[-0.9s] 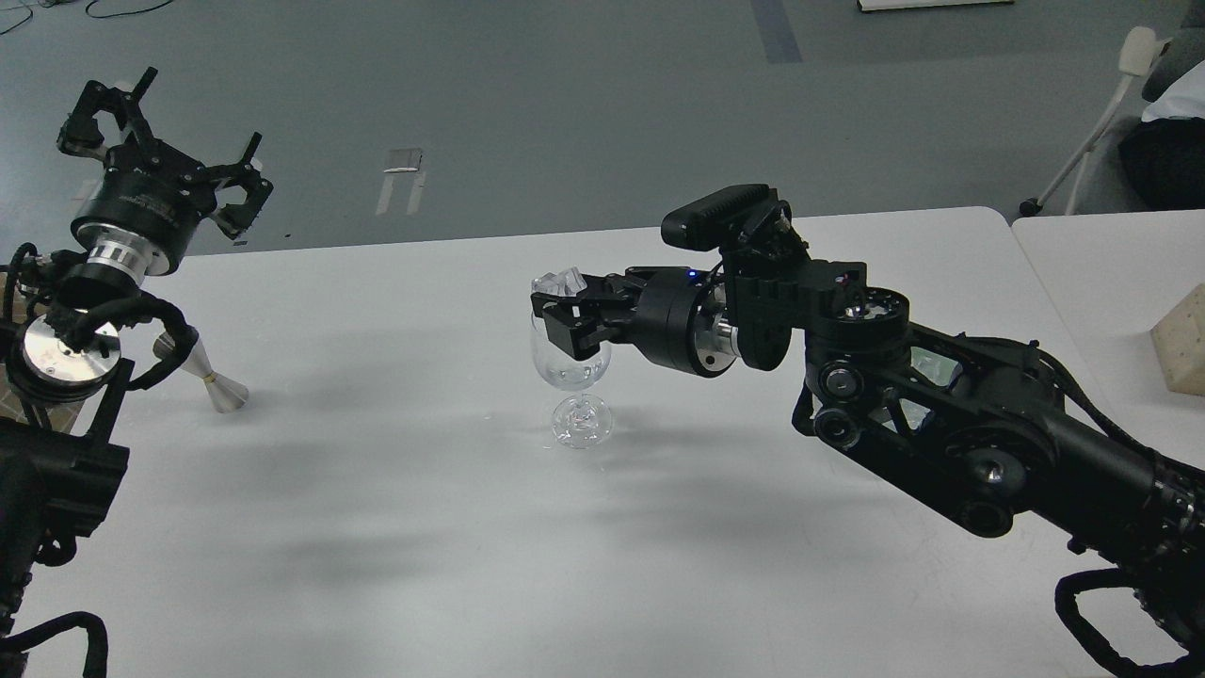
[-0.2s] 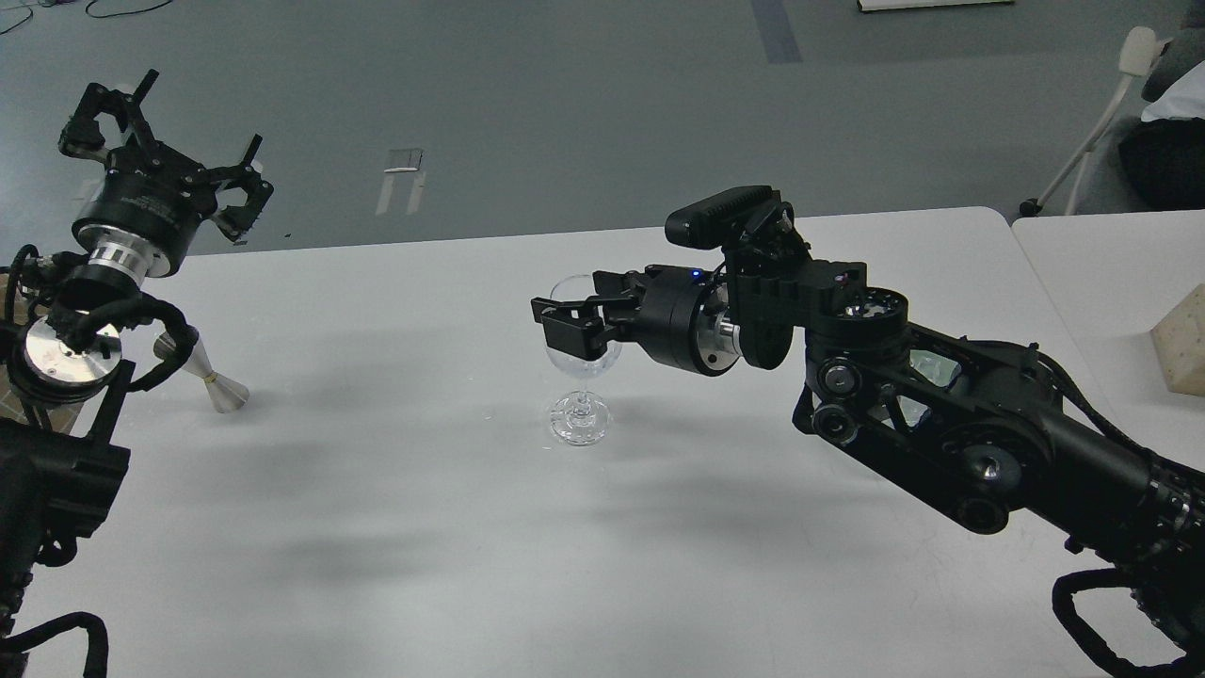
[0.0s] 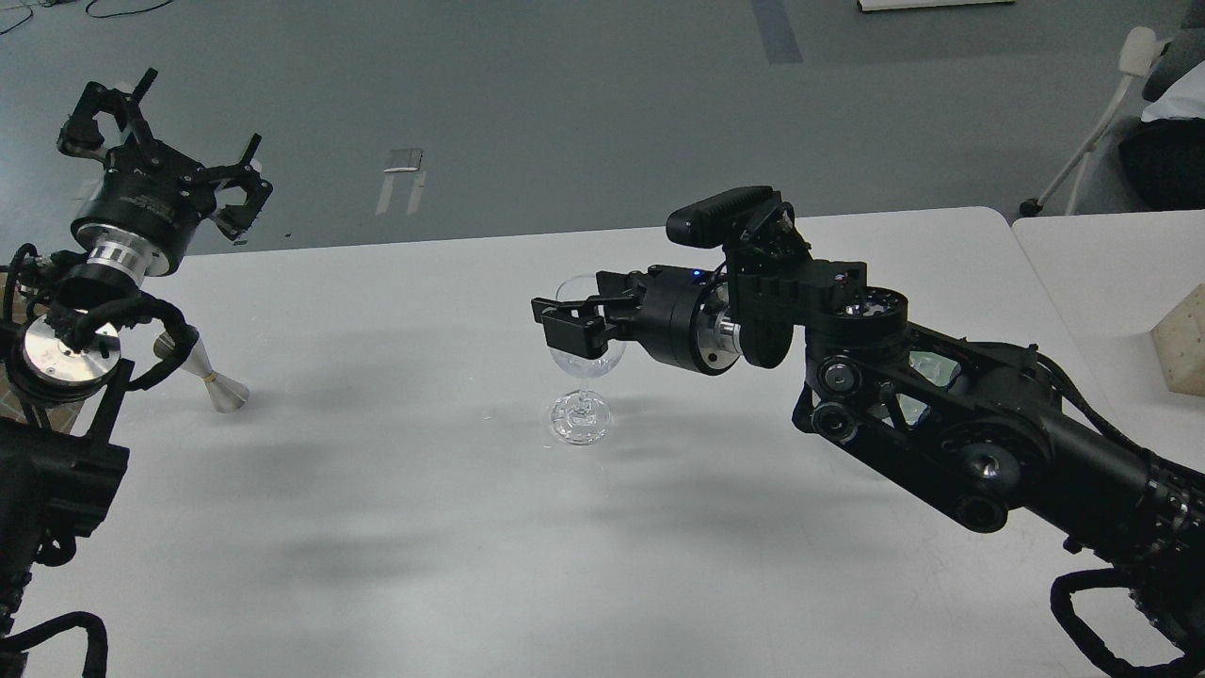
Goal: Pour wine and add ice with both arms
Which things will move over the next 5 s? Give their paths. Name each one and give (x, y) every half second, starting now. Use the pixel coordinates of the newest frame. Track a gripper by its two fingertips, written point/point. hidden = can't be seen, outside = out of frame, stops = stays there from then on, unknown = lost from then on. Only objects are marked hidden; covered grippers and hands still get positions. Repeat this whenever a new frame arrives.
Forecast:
robot's left gripper: (152, 75)/(249, 133) (152, 73)/(248, 132) (159, 72)/(254, 131) (163, 74)/(258, 134) (191, 90)/(281, 147) (185, 93)/(276, 149) (170, 87)/(264, 141) (157, 70)/(255, 126) (155, 64)/(253, 120) (131, 55)/(234, 111) (108, 49)/(215, 105)
robot's right gripper: (536, 315)/(595, 290) (517, 302)/(584, 276) (557, 108)/(634, 117) outside outside outside/(962, 28) outside/(965, 23) outside/(967, 12) outside/(970, 11) outside/(981, 4) outside

